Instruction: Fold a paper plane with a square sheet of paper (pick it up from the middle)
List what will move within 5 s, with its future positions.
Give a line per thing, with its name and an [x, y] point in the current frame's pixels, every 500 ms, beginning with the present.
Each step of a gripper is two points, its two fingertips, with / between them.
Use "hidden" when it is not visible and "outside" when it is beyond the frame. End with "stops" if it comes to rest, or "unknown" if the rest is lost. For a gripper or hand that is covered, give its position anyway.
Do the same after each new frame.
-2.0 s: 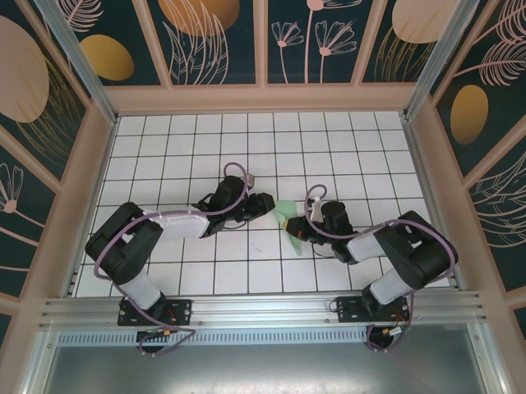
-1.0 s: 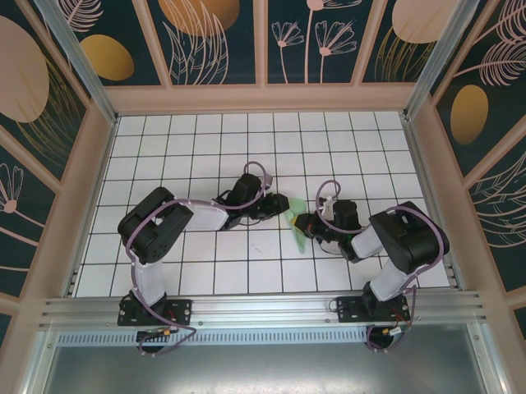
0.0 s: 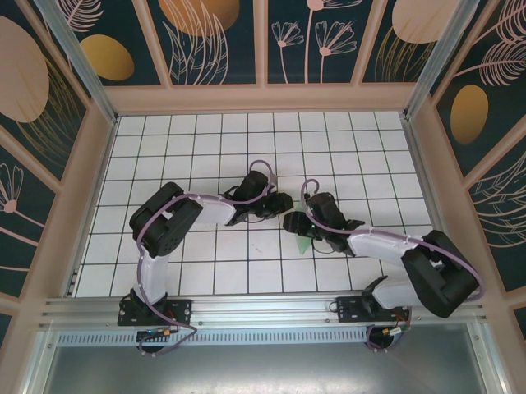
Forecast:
green folded paper sheet: [302, 222] [307, 222] [306, 222] [302, 222] [299, 222] [291, 222] [283, 222] [282, 222] [281, 220] [278, 217] [275, 213]
robot's left gripper: [287, 208]/[293, 205] [283, 206]/[291, 203] [280, 210]/[289, 206] [279, 212]/[287, 208] [275, 213]/[284, 209] [258, 222]/[269, 215] [261, 224]/[270, 216] [264, 222]/[273, 214] [269, 216]/[269, 216] [264, 214]/[264, 213] [261, 212]/[261, 212]
robot's right gripper: [286, 221]/[297, 223] [310, 217]/[316, 219] [305, 209]/[323, 217] [301, 225]/[316, 232] [300, 228]/[301, 228] [282, 228]/[282, 228] [285, 230]/[285, 230] [284, 227]/[284, 227] [283, 228]/[284, 229] [289, 213]/[299, 215] [269, 229]/[280, 226]

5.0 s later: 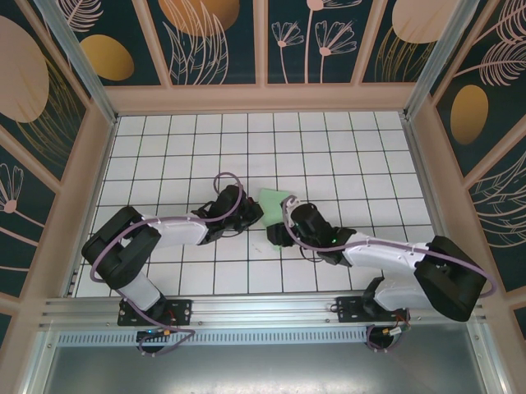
green folded paper sheet: [275, 213] [275, 212] [276, 212] [276, 211] [277, 211] [276, 212] [273, 213] [282, 214] [288, 218] stops
robot's left gripper: [261, 212]/[261, 212] [263, 210]/[263, 209] [261, 211]/[262, 211] [259, 210]/[260, 210] [264, 210]/[265, 209] [265, 210]/[265, 210] [260, 212]/[268, 207] [254, 204]/[267, 195] [260, 203]/[270, 197] [277, 209]/[284, 205] [278, 208]/[291, 203]
robot's right gripper: [269, 229]/[280, 226] [268, 234]/[280, 226] [271, 228]/[277, 224] [270, 227]/[279, 221] [269, 230]/[279, 221] [268, 225]/[274, 220] [269, 223]/[269, 223] [283, 228]/[284, 228] [287, 221]/[287, 221] [296, 227]/[297, 228] [297, 225]/[297, 225]

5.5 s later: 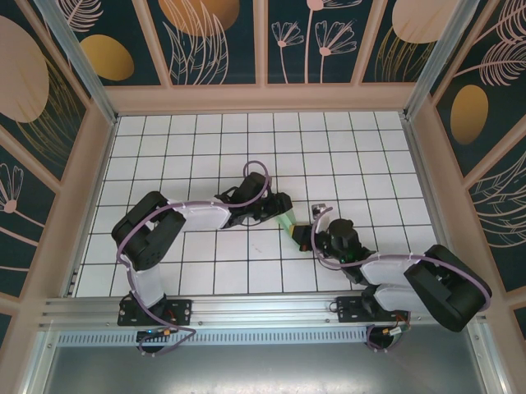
green folded paper sheet: [288, 222] [288, 224] [286, 226] [286, 224] [286, 222] [284, 221] [279, 221] [273, 222] [268, 225] [264, 228] [263, 223]
robot's left gripper: [278, 211]/[290, 205] [277, 215]/[283, 212] [279, 214]/[280, 214] [272, 217]/[277, 214] [255, 200]/[266, 194] [259, 204]/[268, 199] [269, 210]/[278, 206] [263, 208]/[274, 202] [253, 209]/[266, 199] [251, 216]/[261, 210] [258, 209]/[258, 208]
robot's right gripper: [291, 227]/[291, 227] [288, 233]/[288, 233] [279, 233]/[284, 229] [281, 230]/[282, 229] [285, 223]/[286, 223] [280, 224]/[280, 224] [285, 224]/[286, 224] [277, 213]/[277, 213] [267, 224]/[267, 224] [265, 229]/[265, 229] [266, 227]/[271, 225]

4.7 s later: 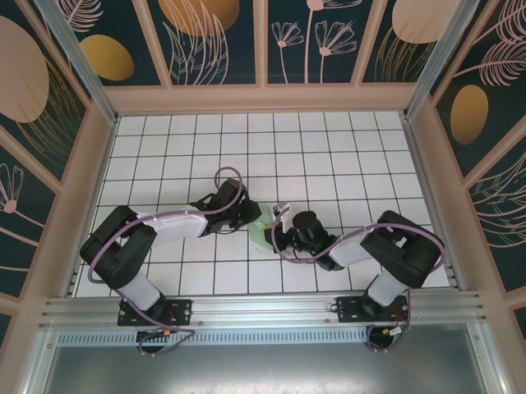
green folded paper sheet: [263, 227] [263, 221] [264, 221] [262, 218] [260, 213] [253, 215] stops
robot's left gripper: [254, 214]/[258, 212] [258, 207]/[258, 206] [257, 205]/[262, 203] [238, 191]/[255, 181] [222, 200]/[238, 189] [229, 210]/[233, 206] [249, 216]/[249, 216] [253, 226]/[253, 225] [253, 224]/[254, 224] [258, 221]/[258, 221] [253, 227]/[254, 225]
robot's right gripper: [264, 230]/[264, 229] [269, 228]/[275, 224] [278, 225]/[278, 224] [294, 209]/[295, 208] [268, 227]/[268, 227] [267, 222]/[268, 222] [269, 218]/[270, 217] [267, 219]/[268, 219] [267, 221]/[268, 221] [265, 221]/[265, 221] [260, 228]/[261, 227]

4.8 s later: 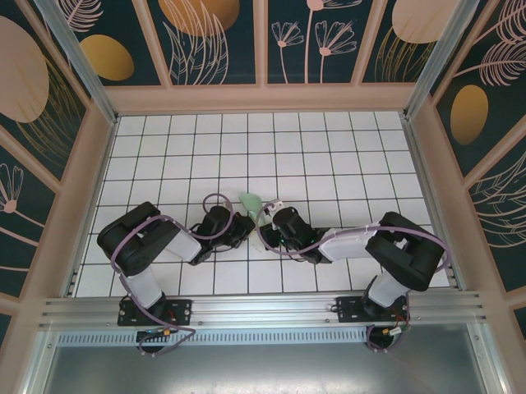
robot's left gripper: [256, 226]/[256, 225] [242, 232]/[245, 228] [238, 222]/[242, 218] [250, 218]/[254, 215] [252, 218]/[256, 216] [250, 221]/[253, 219] [250, 221]/[254, 219] [250, 221]/[254, 219] [251, 221]/[254, 218] [245, 215]/[254, 208] [244, 215]/[254, 208]
robot's right gripper: [262, 228]/[263, 228] [258, 229]/[259, 229] [260, 230]/[260, 230] [259, 230]/[259, 230] [259, 230]/[259, 230] [261, 231]/[264, 231] [261, 231]/[265, 231] [262, 231]/[262, 231] [261, 241]/[261, 240] [263, 242]/[263, 242] [265, 239]/[266, 239]

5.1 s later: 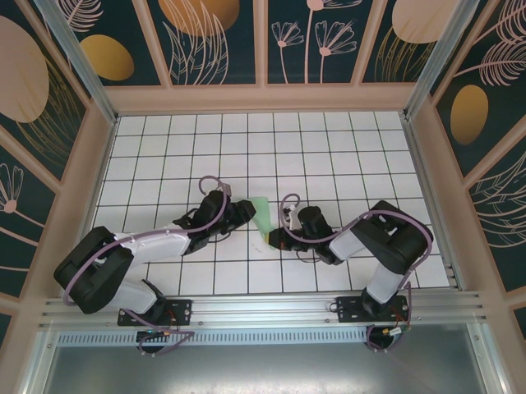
green folded paper sheet: [261, 216] [263, 215] [266, 217] [267, 219] stops
robot's left gripper: [245, 214]/[253, 209] [255, 215]/[262, 212] [264, 214]/[270, 211] [265, 217]/[270, 214] [265, 217]/[270, 214] [264, 217]/[270, 214] [263, 215]/[270, 212] [264, 214]/[270, 211] [262, 217]/[267, 215] stops
robot's right gripper: [266, 238]/[267, 239] [269, 237]/[270, 237] [270, 236]/[271, 237] [271, 233]/[274, 234] [266, 228]/[270, 229] [269, 228]/[270, 228] [276, 233]/[276, 233] [277, 233]/[278, 233] [274, 223]/[276, 223] [270, 235]/[270, 235] [273, 240]/[273, 240]

